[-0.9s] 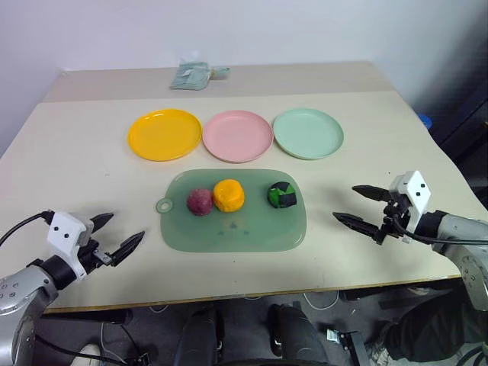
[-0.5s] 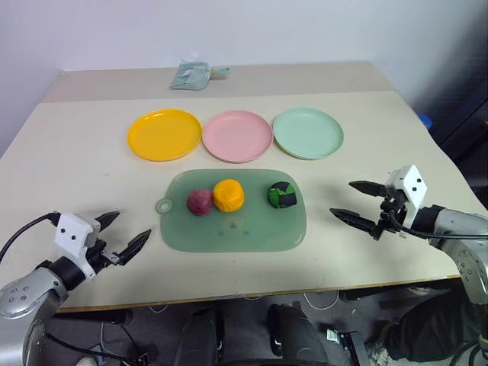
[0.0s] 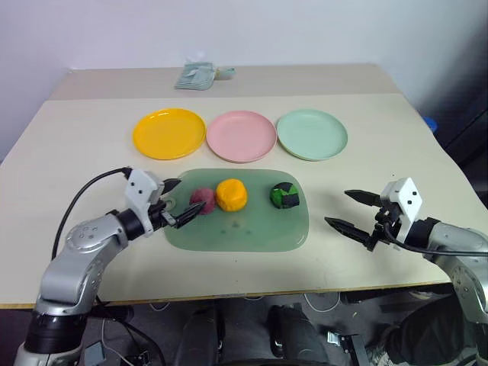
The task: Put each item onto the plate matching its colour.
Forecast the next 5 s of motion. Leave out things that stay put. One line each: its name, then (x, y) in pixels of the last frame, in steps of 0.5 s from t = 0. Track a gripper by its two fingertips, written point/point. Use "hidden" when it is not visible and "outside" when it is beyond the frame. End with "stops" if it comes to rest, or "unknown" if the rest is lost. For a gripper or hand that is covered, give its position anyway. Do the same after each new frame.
purple clay ball: (203, 201) (203, 201) (200, 196) (223, 145) (229, 137) (221, 147) (227, 146) stops
yellow clay ball: (231, 195) (231, 195) (231, 195) (231, 195) (232, 195) (226, 196) (233, 194) (233, 194) (205, 143) (165, 135) (166, 136)
left gripper: (182, 179)/(207, 201) (197, 188)/(217, 211) (191, 191)/(210, 206) (214, 143)/(234, 154) (222, 132)/(244, 138) (185, 124)/(217, 130) (208, 169)/(227, 194) (223, 179)/(241, 207) (194, 138)/(217, 149) (153, 134)/(178, 135) (180, 159)/(202, 172)
right gripper: (344, 191)/(324, 218) (320, 204)/(303, 236) (306, 204)/(288, 237) (298, 193)/(278, 225) (297, 188)/(275, 218) (297, 181)/(274, 212) (298, 203)/(281, 234) (303, 202)/(284, 233) (301, 197)/(281, 230) (296, 194)/(276, 226) (294, 190)/(273, 216)

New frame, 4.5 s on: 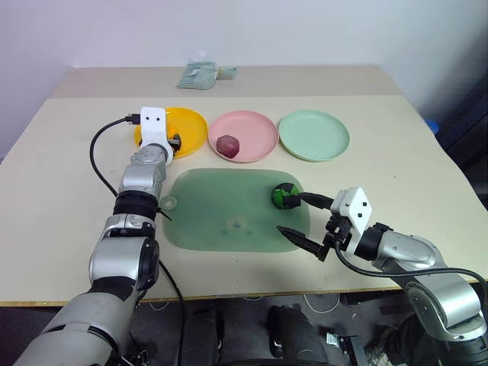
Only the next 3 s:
green and black ball: (285, 196) (285, 196) (285, 196) (289, 190) (302, 171) (316, 151) (323, 146)
left gripper: (153, 134)/(178, 135) (180, 159)/(202, 172) (207, 184)/(225, 209) (221, 200)/(237, 232) (203, 191)/(224, 218) (185, 181)/(210, 205) (162, 178)/(191, 198)
right gripper: (296, 194)/(276, 226) (294, 190)/(273, 216) (292, 186)/(270, 207) (295, 179)/(273, 195) (307, 153)/(283, 167) (319, 128)/(294, 139) (328, 125)/(301, 144)

